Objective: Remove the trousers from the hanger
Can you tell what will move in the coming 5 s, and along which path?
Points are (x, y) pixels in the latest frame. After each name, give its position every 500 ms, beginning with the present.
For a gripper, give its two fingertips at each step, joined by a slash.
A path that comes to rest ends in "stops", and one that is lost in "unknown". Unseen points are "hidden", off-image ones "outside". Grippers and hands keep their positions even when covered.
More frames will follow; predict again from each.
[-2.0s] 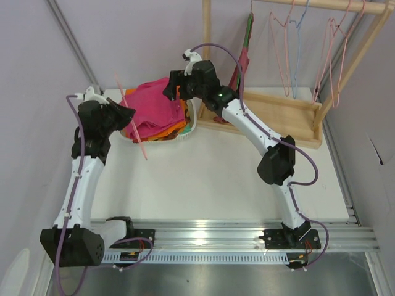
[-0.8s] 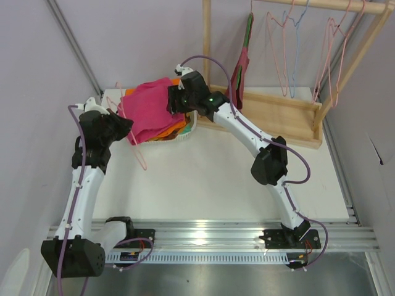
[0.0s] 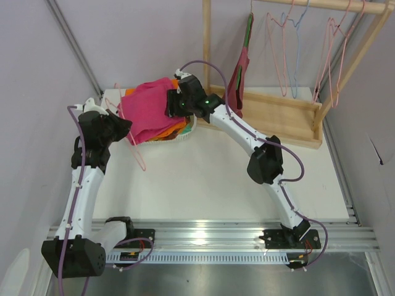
pink wire hanger: (126, 126) (126, 126) (126, 127) (127, 128) (123, 122) (116, 109) (126, 107) (138, 112) (141, 117) (132, 110) (126, 99)
robot's left gripper: (130, 122)/(130, 122) (130, 123)/(130, 123) (129, 123)/(129, 123) (130, 124)/(130, 124) (130, 125)/(130, 125) (118, 103)/(118, 103) (139, 111)/(139, 111) (141, 103)/(141, 103) (144, 117)/(144, 117) (139, 110)/(139, 110) (129, 97)/(129, 97)
robot's right gripper: (166, 115)/(177, 113) (163, 115)/(174, 114) (165, 111)/(166, 111) (163, 102)/(164, 102) (164, 101)/(175, 100) (163, 97)/(170, 95) (165, 115)/(165, 115) (170, 120)/(170, 120) (171, 119)/(171, 119) (173, 113)/(174, 113) (166, 102)/(182, 91)

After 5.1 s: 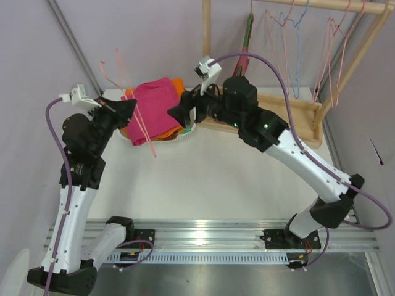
pink wire hanger: (130, 102) (147, 114) (156, 120) (155, 123) (153, 124) (151, 121) (158, 115) (191, 84) (259, 60) (283, 66) (273, 63)
robot's left gripper: (134, 100)/(134, 100) (151, 108)/(151, 108) (155, 110)/(155, 110) (155, 115)/(155, 115) (153, 117)/(153, 117) (152, 116)/(152, 116) (140, 118)/(153, 102) (115, 129)/(134, 119) (116, 132)/(137, 122) (130, 127)/(152, 118) (130, 127)/(152, 119)
robot's right gripper: (169, 110)/(185, 98) (176, 126)/(192, 112) (171, 133)/(186, 119) (164, 139)/(175, 128) (164, 140)/(171, 133) (167, 137)/(167, 137) (174, 131)/(174, 131) (206, 115)/(206, 115) (270, 80)/(270, 80) (298, 104)/(298, 104) (269, 99)/(269, 99)

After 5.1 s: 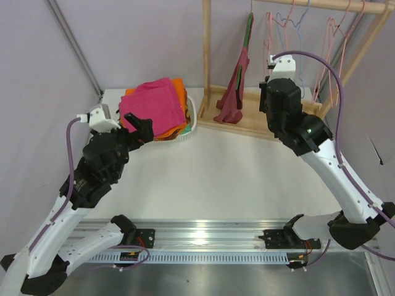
pink wire hanger: (270, 62) (261, 51) (250, 41) (236, 38) (228, 37) (235, 37) (252, 38) (252, 43) (250, 45) stops
maroon top on green hanger: (236, 79) (236, 79) (234, 78) (228, 76) stops
robot's left gripper: (127, 128)/(149, 119) (124, 132)/(146, 122) (123, 134)/(144, 125) (115, 139)/(135, 129) (111, 143)/(132, 132) (113, 144)/(134, 133) (116, 144)/(137, 134) (119, 143)/(140, 133) (124, 136)/(146, 127) (129, 126)/(149, 116) (116, 128)/(130, 114)
robot's right gripper: (270, 92)/(270, 92) (264, 70)/(264, 70) (252, 61)/(252, 61) (234, 58)/(234, 58) (227, 54)/(227, 54) (237, 51)/(237, 51) (253, 52)/(253, 52) (251, 64)/(251, 64) (242, 71)/(265, 71) (269, 76)/(297, 74) (243, 128)/(265, 124)

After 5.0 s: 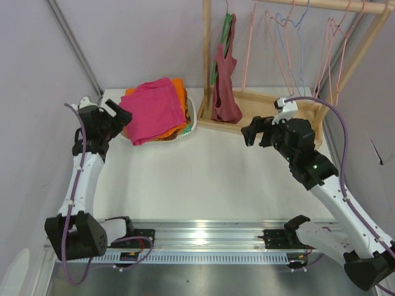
robot's left gripper: (116, 128)/(130, 114) (114, 124)/(126, 112) (123, 117)/(129, 111) (127, 105)/(127, 105) (131, 90)/(131, 90) (125, 98)/(134, 93) (106, 95)/(125, 86) (101, 122)/(123, 117) (112, 145)/(133, 143) (116, 159)/(136, 156) (121, 164)/(140, 160)
robot's right gripper: (243, 128)/(265, 125) (240, 128)/(261, 124) (240, 127)/(261, 123) (241, 127)/(261, 124) (241, 127)/(262, 124) (242, 127)/(264, 125) (243, 128)/(264, 127) (259, 129)/(282, 129) (268, 151)/(288, 152) (267, 155)/(286, 156) (266, 156)/(285, 157)

